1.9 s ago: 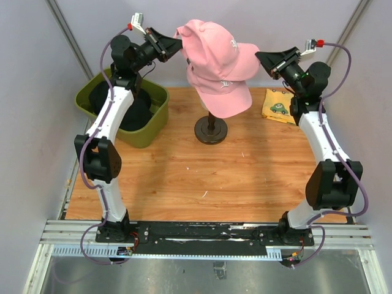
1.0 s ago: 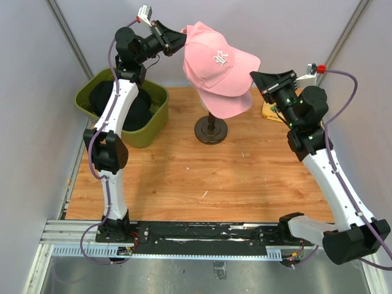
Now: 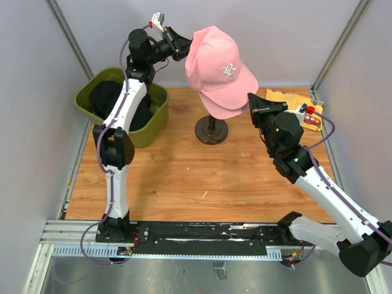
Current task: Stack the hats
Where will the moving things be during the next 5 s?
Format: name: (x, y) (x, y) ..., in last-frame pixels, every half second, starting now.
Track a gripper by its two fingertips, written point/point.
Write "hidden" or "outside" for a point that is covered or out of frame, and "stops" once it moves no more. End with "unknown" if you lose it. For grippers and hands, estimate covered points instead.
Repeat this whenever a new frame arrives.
pink cap with white R logo: (220, 69) (221, 72) (223, 67) (224, 62) (224, 58) (224, 58) (224, 63) (224, 64) (224, 61) (224, 58) (224, 56)
paler pink cap: (219, 84) (219, 84) (220, 81) (223, 76) stops
robot's left gripper: (200, 45)/(200, 45) (196, 52)/(196, 52) (190, 56)/(190, 56) (188, 62)/(188, 62) (188, 50)/(188, 50) (186, 48)/(187, 48) (187, 54)/(187, 54) (188, 59)/(188, 58) (189, 55)/(189, 54) (189, 40)/(189, 40) (190, 36)/(190, 36)
robot's right gripper: (250, 95)/(250, 96) (257, 97)/(257, 98) (262, 85)/(263, 86) (265, 73)/(265, 74) (268, 60)/(268, 62) (269, 62)/(269, 64) (268, 75)/(268, 76) (266, 80)/(266, 81) (269, 69)/(269, 71) (267, 66)/(268, 67) (267, 65)/(267, 66)

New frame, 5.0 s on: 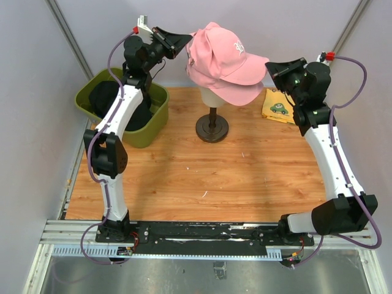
pink cap with white R logo: (224, 56) (221, 55) (221, 52) (221, 51) (221, 55) (221, 62) (220, 65) (220, 67) (219, 69) (218, 66) (218, 66)
robot's left gripper: (190, 36)/(190, 36) (183, 43)/(183, 43) (183, 30)/(183, 30) (184, 27)/(184, 27) (184, 27)/(184, 27) (186, 45)/(186, 44) (186, 54)/(186, 54) (186, 55)/(186, 55) (185, 56)/(185, 56) stops
robot's right gripper: (267, 64)/(267, 65) (262, 62)/(263, 63) (265, 55)/(265, 56) (260, 54)/(260, 55) (261, 66)/(262, 67) (259, 79)/(259, 80) (257, 85)/(258, 86) (257, 88)/(257, 89) (256, 93)/(256, 93) (253, 109)/(253, 109) (265, 100)/(271, 109)

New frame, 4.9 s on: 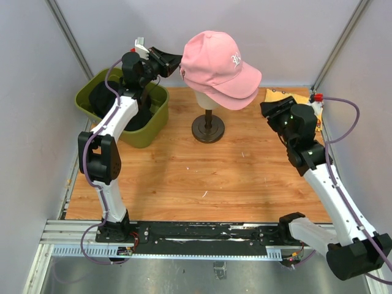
pink cap with white R logo: (218, 66) (218, 66) (218, 66) (218, 66) (217, 66) (217, 68) (216, 72) stops
robot's left gripper: (184, 58)/(184, 57) (183, 57)/(184, 56) (183, 57)/(184, 56) (183, 53)/(183, 53) (183, 49)/(183, 49) (184, 50)/(184, 50) (187, 52)/(187, 52) (187, 54)/(187, 54) (186, 55)/(186, 55) (185, 56)/(186, 55) (181, 55)/(182, 53)
robot's right gripper: (262, 103)/(268, 111) (265, 83)/(271, 92) (255, 74)/(260, 83) (256, 71)/(256, 72) (256, 71)/(256, 73) (253, 80)/(253, 81) (251, 88)/(251, 89) (250, 93)/(251, 94) (250, 94)/(250, 95) (251, 92)/(253, 99) (254, 94)/(259, 102)

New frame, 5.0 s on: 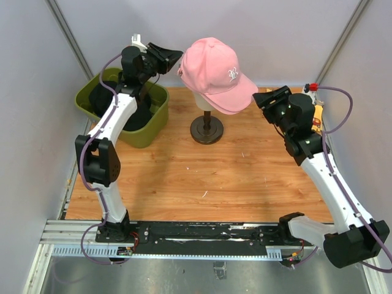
robot's left gripper: (180, 55)/(181, 52) (148, 49)/(149, 45) (116, 81)/(118, 75) (115, 110)/(117, 104) (114, 110)/(116, 105) (113, 111)/(115, 106) (111, 117)/(114, 111) (113, 119)/(115, 114) (116, 118)/(117, 115) (117, 113)/(117, 113) (116, 101)/(116, 101)
robot's right gripper: (255, 94)/(260, 103) (267, 95)/(274, 104) (268, 93)/(278, 100) (266, 91)/(278, 95) (255, 89)/(269, 91) (257, 89)/(271, 91) (256, 89)/(271, 91) (255, 88)/(270, 91) (254, 89)/(269, 91) (252, 89)/(267, 91) (250, 89)/(265, 90)

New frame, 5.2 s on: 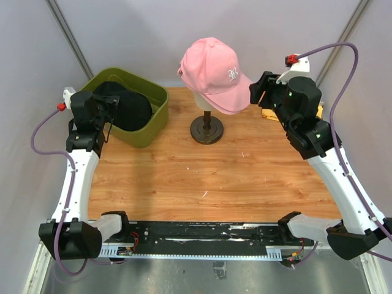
black cap with gold logo: (127, 108) (127, 105) (120, 95) (122, 95) (126, 99) (129, 104) stops
robot's left gripper: (116, 97)/(116, 97) (115, 85)/(115, 85) (109, 67)/(109, 67) (109, 58)/(109, 58) (121, 78)/(121, 78) (114, 88)/(114, 83) (116, 94)/(117, 89) (112, 108)/(115, 100) (113, 109)/(116, 101) (117, 103)/(121, 96) (120, 99)/(120, 99)
robot's right gripper: (251, 85)/(266, 87) (244, 81)/(260, 80) (243, 80)/(259, 79) (239, 82)/(255, 80) (220, 89)/(236, 85) (198, 103)/(213, 96) (198, 102)/(214, 94) (202, 104)/(218, 97) (205, 105)/(221, 98) (204, 105)/(220, 98) (207, 102)/(224, 95)

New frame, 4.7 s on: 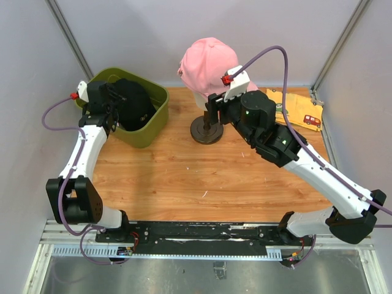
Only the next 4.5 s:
black cap with gold logo: (129, 104) (129, 103) (128, 100) (126, 92) (121, 67) (124, 39) (165, 30) (187, 33) (206, 37) (213, 39)
robot's left gripper: (118, 104)/(122, 97) (120, 98)/(120, 98) (116, 81)/(116, 81) (116, 71)/(116, 71) (109, 41)/(109, 41) (111, 8)/(111, 8) outside outside outside outside
robot's right gripper: (206, 103)/(223, 96) (207, 102)/(224, 96) (205, 103)/(222, 96) (206, 103)/(222, 96) (211, 100)/(228, 94) (229, 91)/(247, 87) (230, 95)/(247, 92) (226, 90)/(238, 89) (226, 81)/(233, 80) (224, 79)/(227, 79)

